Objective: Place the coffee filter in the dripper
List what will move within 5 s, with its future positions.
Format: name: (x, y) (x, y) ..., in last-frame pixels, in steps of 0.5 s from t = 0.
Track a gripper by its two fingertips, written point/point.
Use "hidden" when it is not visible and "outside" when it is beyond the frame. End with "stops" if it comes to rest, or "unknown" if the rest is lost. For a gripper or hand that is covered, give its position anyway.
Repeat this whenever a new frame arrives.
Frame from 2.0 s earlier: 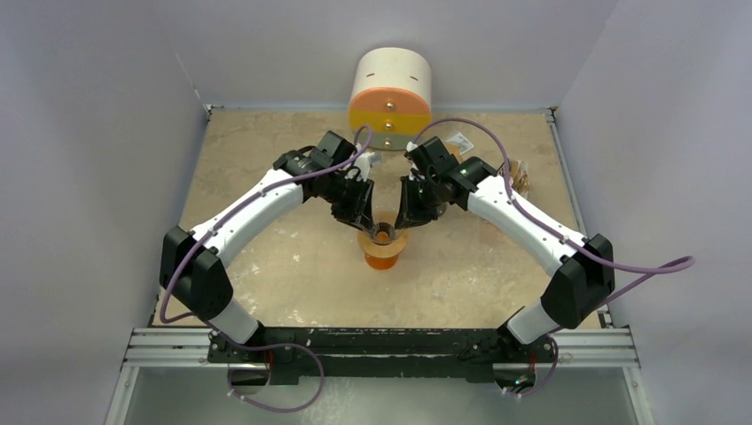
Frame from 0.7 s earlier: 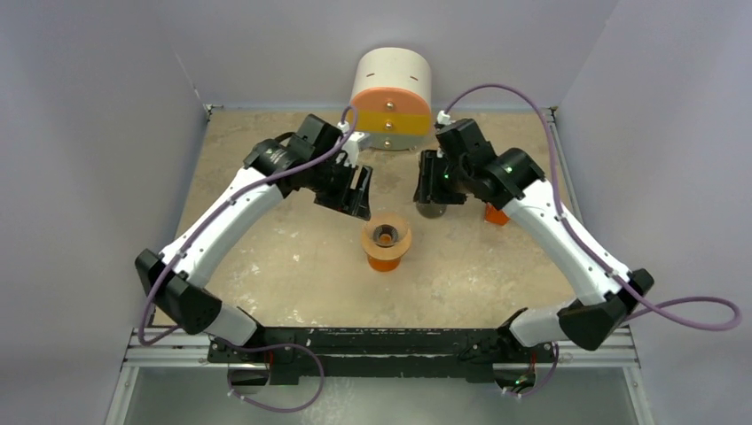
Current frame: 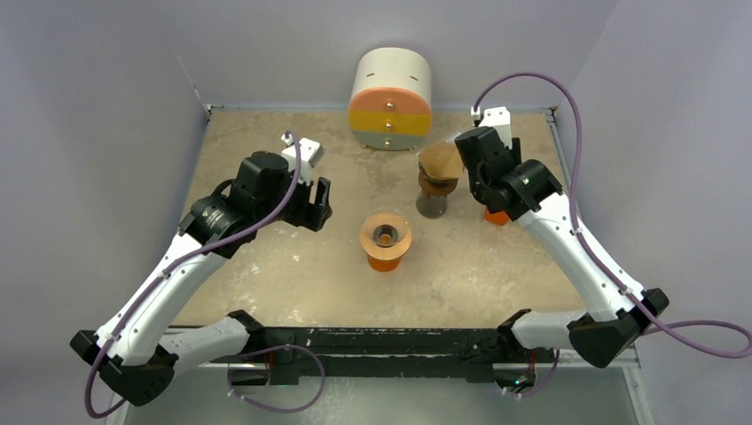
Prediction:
robot's right gripper: (489, 175)/(511, 173) (501, 165)/(519, 166) (503, 161)/(519, 163) (505, 157)/(520, 159) (505, 158)/(520, 160) (506, 159)/(519, 161) (507, 161)/(517, 163) (511, 164)/(513, 164) (511, 167)/(511, 167) (518, 157)/(518, 157) (521, 148)/(521, 148)

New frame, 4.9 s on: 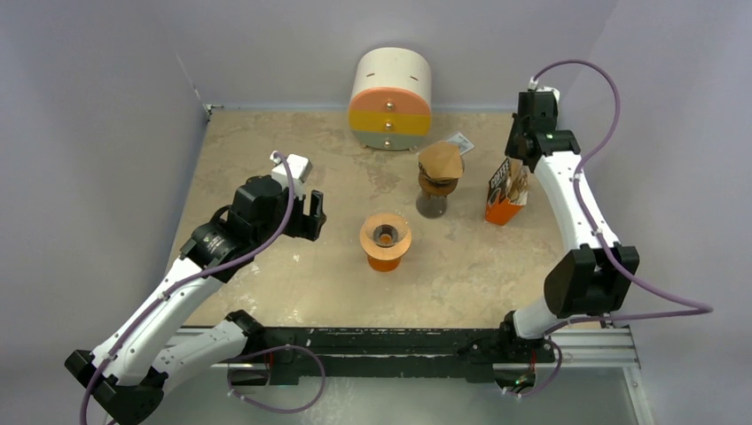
brown paper coffee filter: (516, 173) (508, 148) (459, 134) (416, 149) (373, 164) (354, 160) (352, 170) (350, 183) (344, 204) (340, 222) (345, 225)
robot's left gripper: (295, 207)/(324, 217) (296, 207)/(325, 217) (316, 211)/(341, 222) (347, 207)/(361, 223) (362, 191)/(362, 210) (363, 171)/(356, 192) (358, 170)/(354, 181) (359, 183)/(358, 184) (359, 204)/(359, 206) (344, 218)/(344, 220) (340, 218)/(340, 220)
robot's right gripper: (520, 151)/(520, 151) (520, 132)/(520, 132) (480, 121)/(480, 121) (424, 144)/(424, 144) (407, 151)/(407, 151) (393, 150)/(393, 150) (385, 157)/(385, 157) (394, 166)/(394, 166) (407, 197)/(412, 171) (404, 213)/(412, 190) (387, 210)/(394, 196)

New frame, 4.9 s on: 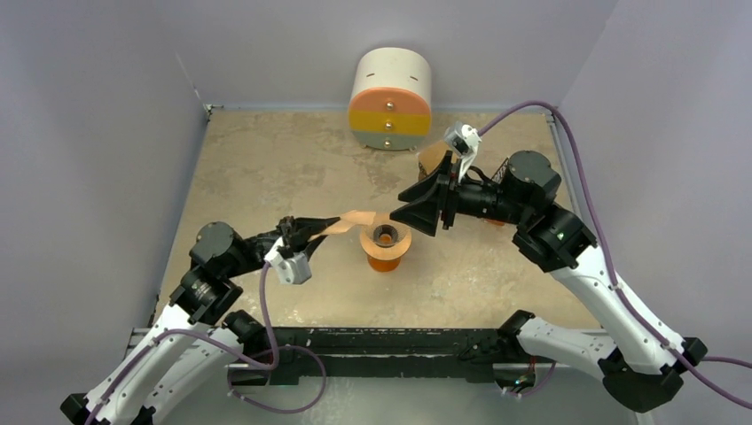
brown paper coffee filter: (345, 223) (344, 229) (343, 231) (331, 213) (324, 204) (320, 202) (315, 201) (311, 195) (315, 198) (322, 201) (328, 200)
robot's left gripper: (342, 219)/(342, 221) (338, 224)/(339, 226) (338, 227)/(339, 229) (327, 204)/(327, 205) (320, 198)/(321, 199) (318, 195)/(319, 196) (315, 194)/(316, 195) (311, 184)/(312, 186) (315, 190)/(317, 191) (316, 192)/(317, 193) (317, 198)/(322, 204)
robot's right gripper: (391, 212)/(398, 195) (383, 211)/(389, 200) (376, 226)/(379, 215) (364, 208)/(372, 205) (359, 183)/(363, 190) (340, 191)/(343, 198) (332, 194)/(334, 199) (325, 199)/(326, 203) (327, 197)/(328, 199) (330, 197)/(330, 198) (342, 194)/(342, 194)

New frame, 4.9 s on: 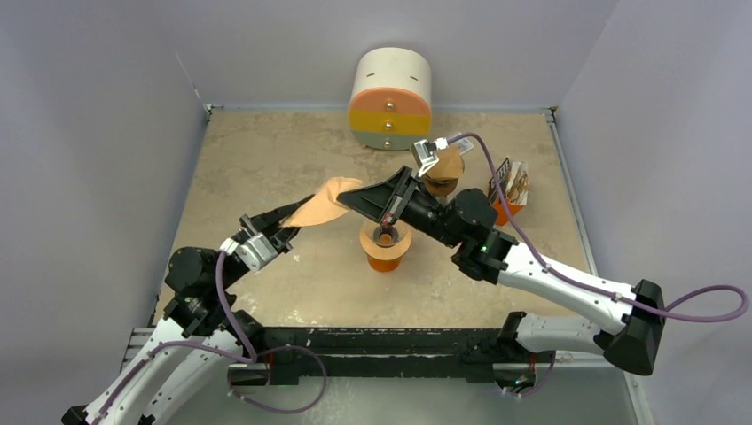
brown paper coffee filter: (325, 203) (338, 190) (351, 177) (352, 174) (350, 175) (349, 178) (355, 193) (370, 240) (368, 272) (367, 268) (362, 273)
robot's left gripper: (316, 195)/(319, 198) (307, 201)/(318, 221) (317, 210)/(324, 230) (348, 195)/(353, 206) (346, 195)/(354, 205) (336, 190)/(344, 199) (327, 195)/(337, 206) (331, 227)/(342, 253) (354, 262)/(352, 286) (357, 274)/(356, 280) (351, 281)/(351, 282)
robot's right gripper: (339, 195)/(339, 195) (350, 187)/(350, 187) (358, 174)/(358, 174) (354, 174)/(354, 174) (350, 171)/(350, 171) (347, 172)/(347, 172) (354, 184)/(354, 184) (376, 236)/(376, 236) (376, 269)/(376, 269) (370, 263)/(370, 263) (367, 260)/(367, 254)

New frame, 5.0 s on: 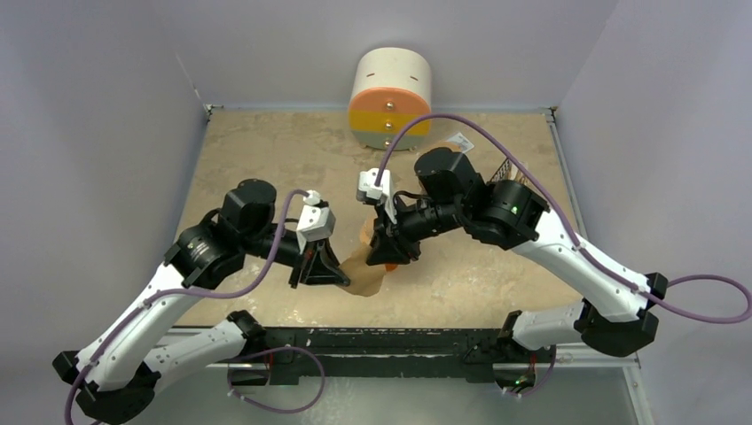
brown paper coffee filter: (362, 274) (355, 277) (348, 283) (351, 269) (349, 264) (347, 262) (347, 262) (345, 267) (339, 279) (333, 290) (335, 294)
robot's left gripper: (351, 281)/(350, 282) (345, 286)/(345, 288) (339, 284)/(339, 286) (343, 265)/(343, 267) (340, 260)/(340, 262) (338, 257)/(338, 259) (338, 256)/(338, 258) (338, 255)/(338, 257) (336, 253)/(336, 255) (326, 275)/(326, 277) (328, 286)/(328, 288)
robot's right gripper: (367, 260)/(367, 254) (390, 279)/(388, 251) (385, 274)/(383, 247) (374, 278)/(369, 253) (368, 279)/(364, 268) (364, 283)/(362, 277) (362, 286)/(360, 281) (362, 285)/(361, 281) (374, 267)/(373, 254) (393, 266)/(392, 252) (374, 284)/(370, 271)

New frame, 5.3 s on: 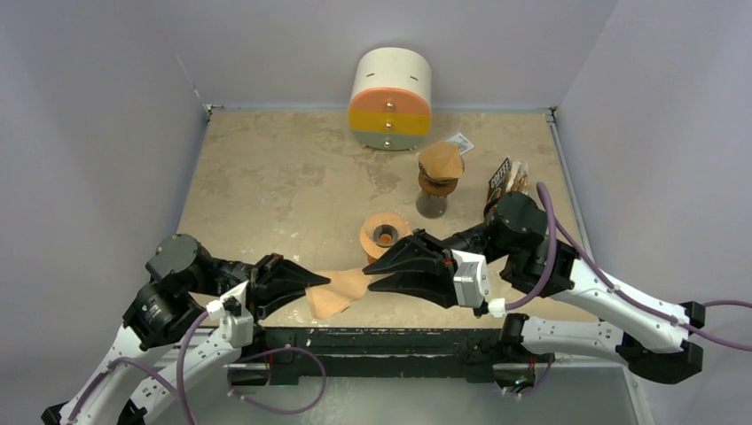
robot's right gripper: (368, 287)/(364, 274) (353, 292)/(348, 280) (353, 294)/(348, 282) (352, 293)/(347, 282) (351, 293)/(346, 281) (359, 294)/(355, 283) (359, 296)/(355, 284) (357, 299)/(352, 288) (357, 299)/(353, 290) (352, 295)/(351, 294) (350, 291)/(350, 291)

